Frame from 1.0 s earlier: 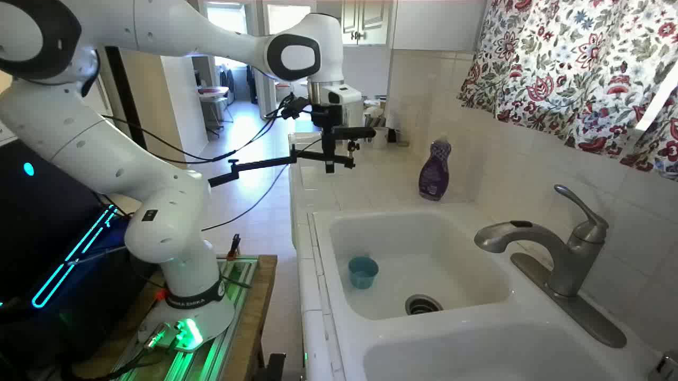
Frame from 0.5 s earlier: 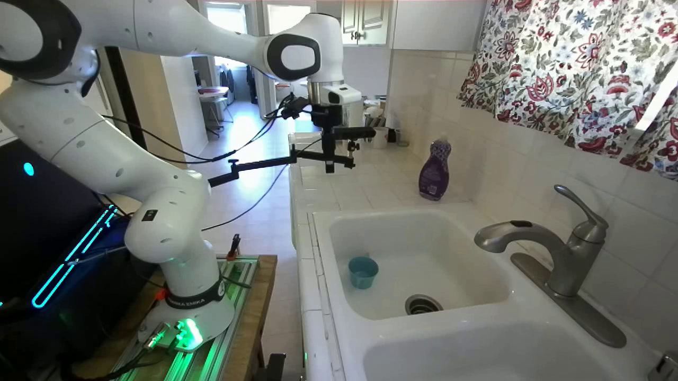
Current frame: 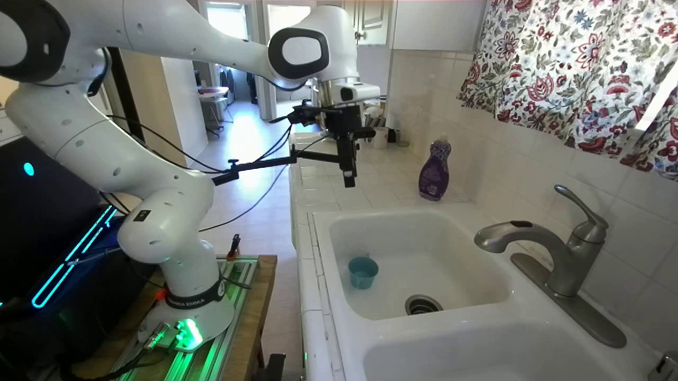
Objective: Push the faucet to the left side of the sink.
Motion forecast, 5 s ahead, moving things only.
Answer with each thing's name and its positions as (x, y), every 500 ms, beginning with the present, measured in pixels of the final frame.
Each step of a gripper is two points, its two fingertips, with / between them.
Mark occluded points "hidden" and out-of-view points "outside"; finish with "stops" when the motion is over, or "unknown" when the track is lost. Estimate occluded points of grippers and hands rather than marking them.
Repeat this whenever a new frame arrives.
gripper: (351, 186)/(354, 178) (383, 215)/(387, 198) (420, 245)/(422, 218) (420, 245)/(422, 218) (496, 260)/(470, 237) (518, 265)/(507, 258) (512, 254)/(512, 254) (502, 238)/(502, 237) (510, 234)/(509, 234) (516, 238)/(515, 238) (516, 235)/(516, 235)

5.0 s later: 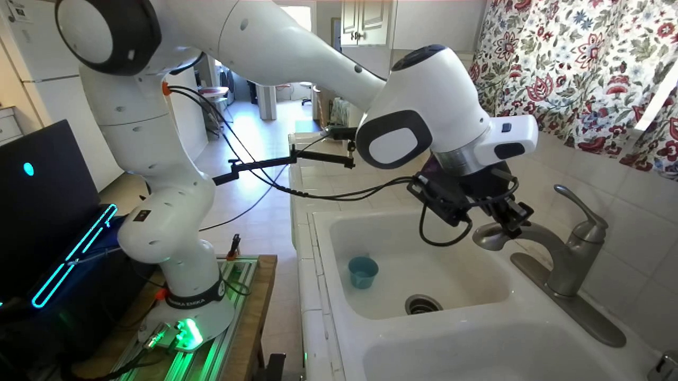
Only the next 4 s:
brushed metal faucet: (543, 251) (542, 244) (542, 240) (543, 238) stops
gripper: (516, 235)/(516, 235) (505, 220)/(504, 220) (495, 210)/(495, 210) (487, 202)/(487, 202) (487, 196)/(487, 195) (498, 213)/(483, 207) (477, 250)/(446, 232) (422, 209)/(407, 194) (420, 177)/(413, 168)

